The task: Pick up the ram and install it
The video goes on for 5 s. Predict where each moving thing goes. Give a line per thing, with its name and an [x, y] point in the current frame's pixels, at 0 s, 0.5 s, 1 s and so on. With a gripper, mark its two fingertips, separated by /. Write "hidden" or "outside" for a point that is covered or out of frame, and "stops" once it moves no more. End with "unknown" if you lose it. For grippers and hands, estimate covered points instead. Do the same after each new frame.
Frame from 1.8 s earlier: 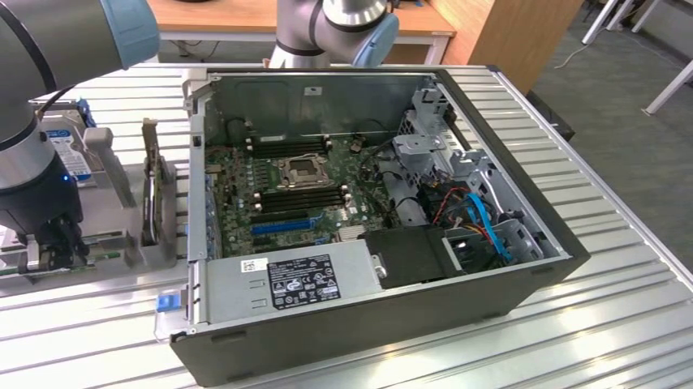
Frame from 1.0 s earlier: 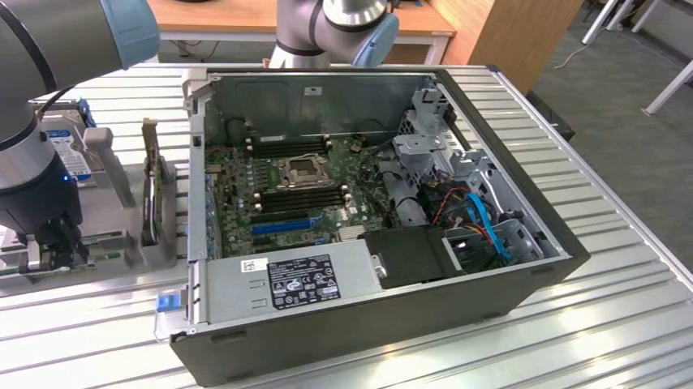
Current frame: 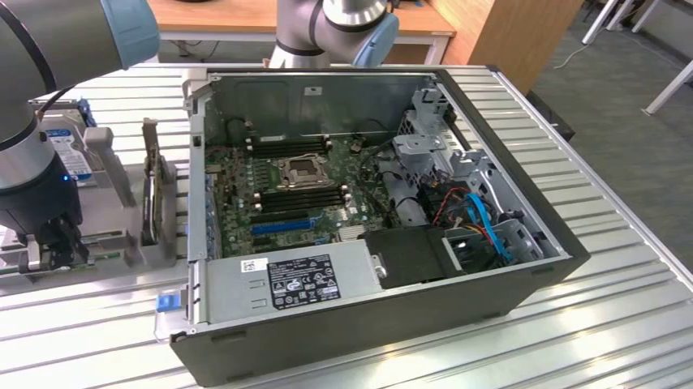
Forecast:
green RAM stick: [58, 267] [58, 266] [57, 264] [56, 262] [54, 260] [52, 256] [49, 253] [47, 250] [43, 246] [39, 242] [36, 239]
gripper: [78, 259]/[78, 260] [78, 258]/[77, 259] [77, 256]/[76, 257] [75, 253]/[74, 255] [73, 251]/[73, 252] [71, 248]/[70, 249] [68, 245]/[68, 246] [66, 241]/[66, 243] [63, 237]/[63, 239] [60, 233]/[60, 235] [57, 230]/[57, 231]

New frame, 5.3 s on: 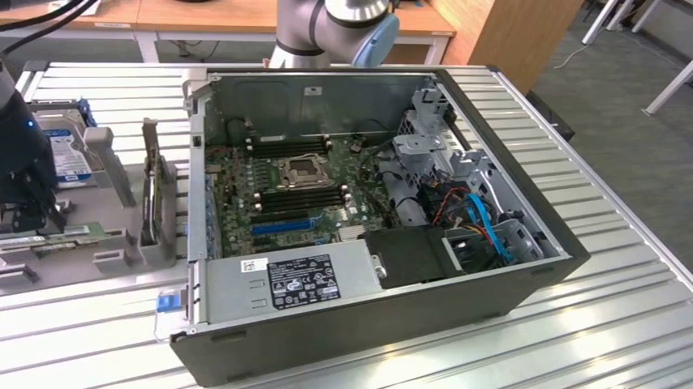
green RAM stick: [35, 237] [32, 233] [29, 230] [27, 227] [25, 225] [24, 224] [23, 223] [22, 221] [18, 217] [14, 212] [10, 206]
gripper: [56, 227]/[55, 229] [53, 224]/[53, 225] [51, 220]/[50, 222] [48, 218]/[48, 219] [48, 217]/[47, 218] [48, 216]/[47, 218] [47, 216]/[46, 217] [44, 212]/[44, 213] [40, 206]/[40, 208] [36, 201]/[36, 202] [32, 195]/[31, 196]

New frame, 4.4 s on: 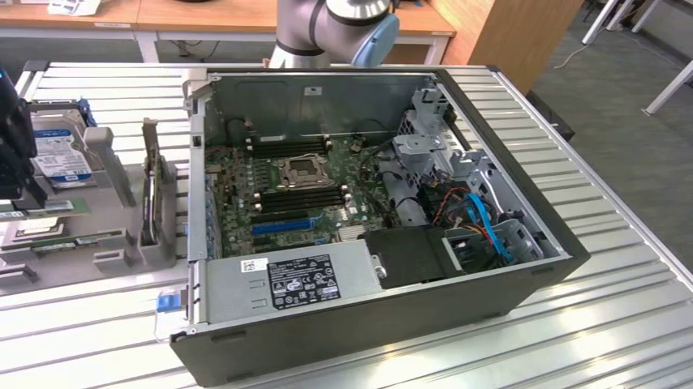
green RAM stick: [15, 213] [11, 207] [7, 200] [4, 193] [1, 186] [0, 171] [0, 168] [0, 168] [1, 167] [3, 167] [12, 166]
gripper: [37, 202]/[36, 203] [33, 196]/[32, 198] [28, 190]/[28, 191] [23, 183]/[22, 184] [17, 175]/[17, 176] [6, 160]/[6, 161] [5, 158]/[4, 159] [5, 158]/[4, 159] [10, 157]/[9, 159] [19, 157]/[19, 158] [32, 156]/[32, 157]

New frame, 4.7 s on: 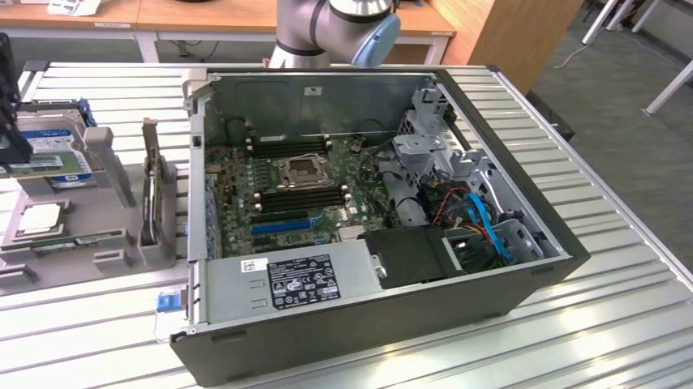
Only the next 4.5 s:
green RAM stick: [4, 166] [17, 166] [30, 165] [42, 164] [55, 163] [68, 163] [81, 162] [94, 161] stops
gripper: [24, 156]/[24, 158] [38, 156]/[38, 157] [53, 155]/[52, 156] [69, 154]/[68, 155] [83, 153]/[83, 154] [99, 152]/[98, 153] [114, 151]/[113, 152] [124, 151]/[124, 152] stops

